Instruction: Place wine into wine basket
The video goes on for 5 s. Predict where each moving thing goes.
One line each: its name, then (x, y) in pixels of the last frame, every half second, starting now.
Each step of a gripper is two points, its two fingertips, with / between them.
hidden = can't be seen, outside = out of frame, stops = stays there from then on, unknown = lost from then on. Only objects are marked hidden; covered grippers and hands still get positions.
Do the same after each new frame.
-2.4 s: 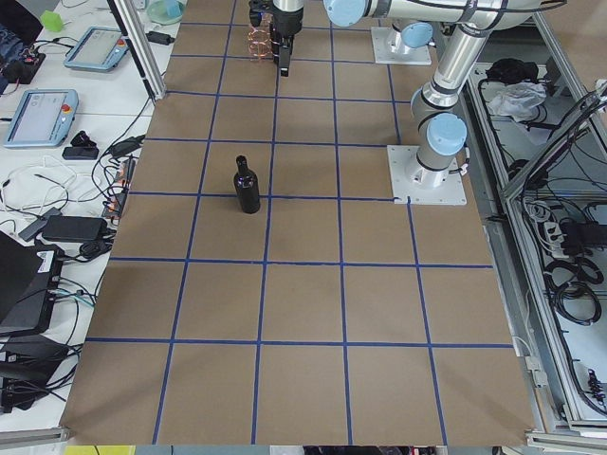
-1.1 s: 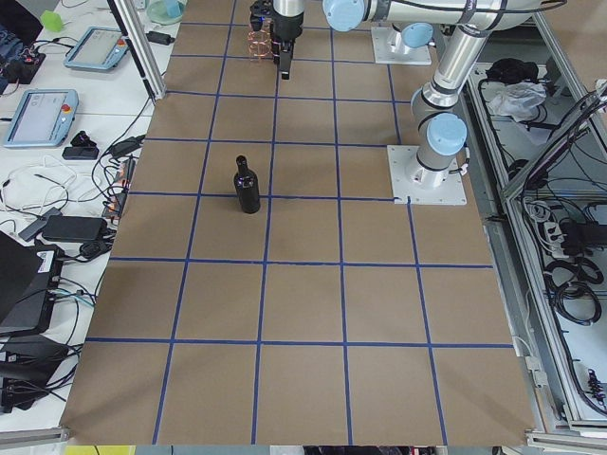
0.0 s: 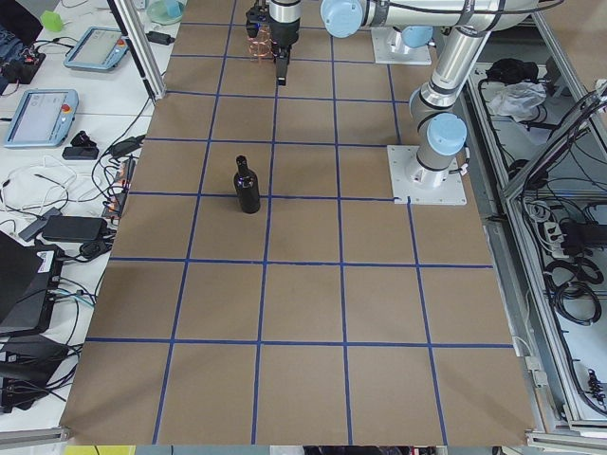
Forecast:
dark wine bottle: (247, 188) (247, 188) (247, 188) (247, 188) (247, 188) (247, 188) (247, 187) (247, 185) (247, 183) (263, 152) (281, 118)
robot's left gripper: (284, 85)/(287, 64) (270, 109)/(274, 87) (242, 146)/(250, 123) (234, 170)/(241, 146) (235, 178)/(242, 154) (238, 180)/(244, 160) (241, 178)/(245, 163) (244, 177)/(248, 164) (246, 169)/(248, 160) (252, 119)/(253, 111) (279, 74)/(280, 67)

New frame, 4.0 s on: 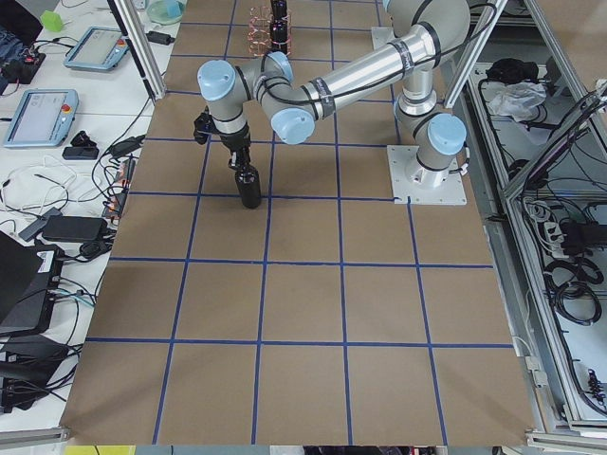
dark wine bottle: (248, 183) (265, 149) (282, 114) (299, 80) (307, 80) (315, 82) stops
robot's left gripper: (246, 167)/(248, 158) (253, 113)/(254, 106) (282, 72)/(283, 65) (300, 61)/(302, 54) (314, 62)/(317, 56) (318, 65)/(320, 59) (317, 66)/(321, 57) (307, 57)/(313, 41) (283, 54)/(285, 35) (267, 91)/(264, 70) (264, 119)/(261, 97)
robot's right gripper: outside outside outside outside outside outside outside outside outside (313, 22)/(314, 11) (320, 50)/(321, 38)

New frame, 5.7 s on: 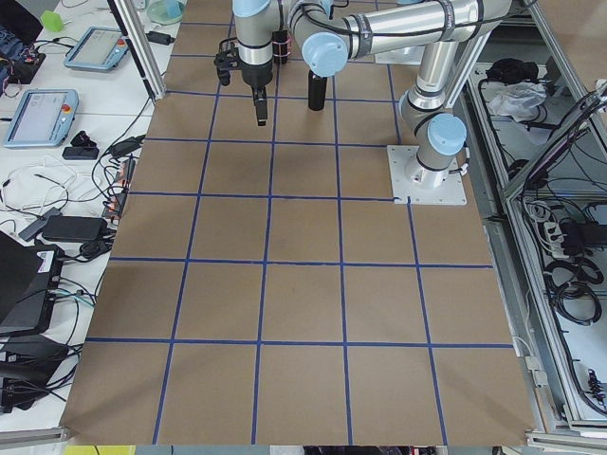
robot's left gripper: (262, 125)/(259, 103) (262, 125)/(259, 103) (262, 122)/(259, 99) (263, 122)/(260, 100) (263, 123)/(260, 101) (263, 123)/(260, 101) (263, 123)/(261, 101) (263, 110)/(263, 89) (269, 90)/(271, 69) (273, 82)/(276, 63) (274, 83)/(277, 63)
robot's right gripper: (322, 60)/(322, 48) (321, 63)/(321, 51) (321, 64)/(321, 53) (320, 65)/(320, 55) (320, 64)/(320, 59) (317, 60)/(318, 55) (318, 26)/(317, 21) outside outside outside outside

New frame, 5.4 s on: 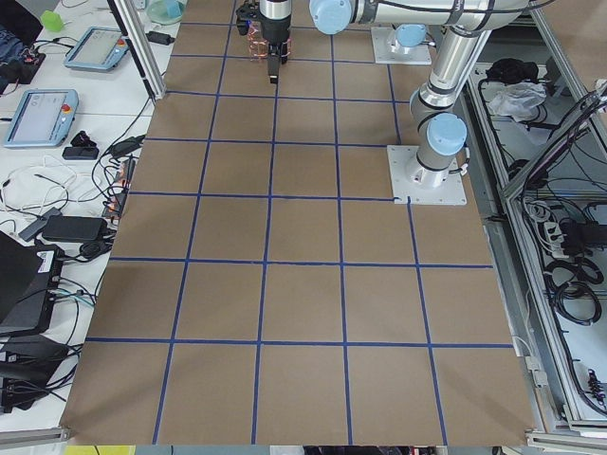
robot's right gripper: outside outside outside outside outside outside outside outside outside outside (281, 1)/outside

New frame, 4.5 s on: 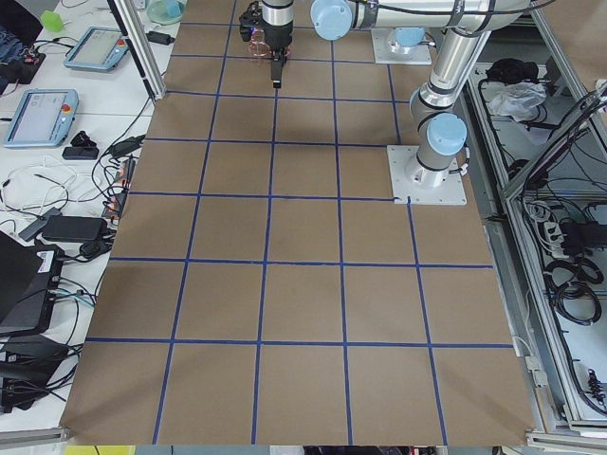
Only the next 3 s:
robot's right gripper: outside (281, 1)/outside (280, 1)/outside outside outside outside outside

